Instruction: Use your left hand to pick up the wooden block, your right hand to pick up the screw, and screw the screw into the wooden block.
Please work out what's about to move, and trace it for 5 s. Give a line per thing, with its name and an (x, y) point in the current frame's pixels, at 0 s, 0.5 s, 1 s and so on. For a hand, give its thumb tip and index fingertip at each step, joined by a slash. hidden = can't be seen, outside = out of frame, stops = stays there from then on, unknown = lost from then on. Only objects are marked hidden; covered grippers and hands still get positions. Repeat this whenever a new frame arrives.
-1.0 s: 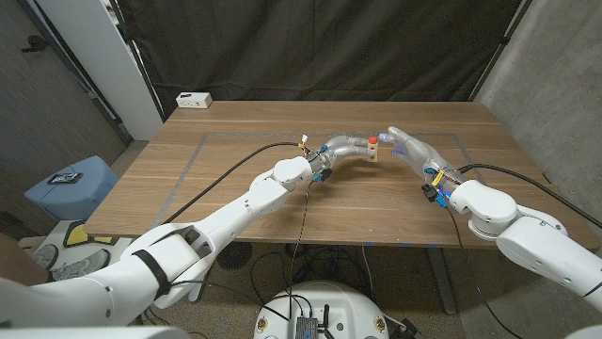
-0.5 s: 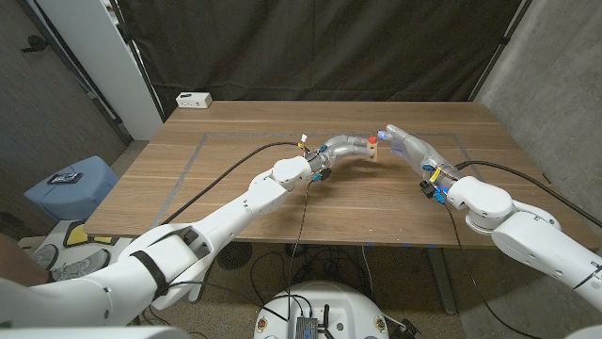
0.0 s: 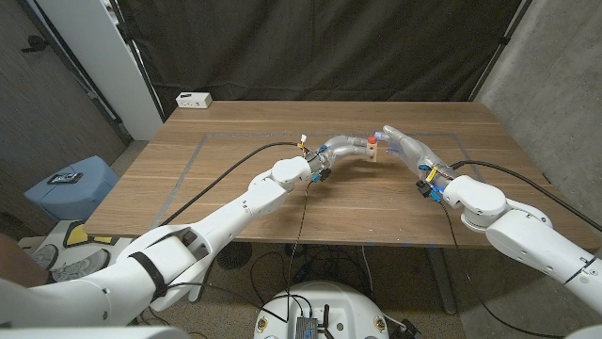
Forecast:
right robot hand: (388, 151)/(376, 136) (386, 151)/(375, 136) (386, 152)/(375, 136) (386, 154)/(375, 137) (385, 155)/(374, 138) (385, 156)/(374, 140) (383, 157)/(372, 140) (380, 156)/(369, 141) (377, 155)/(365, 141) (377, 154)/(364, 140) (381, 151)/(367, 136)

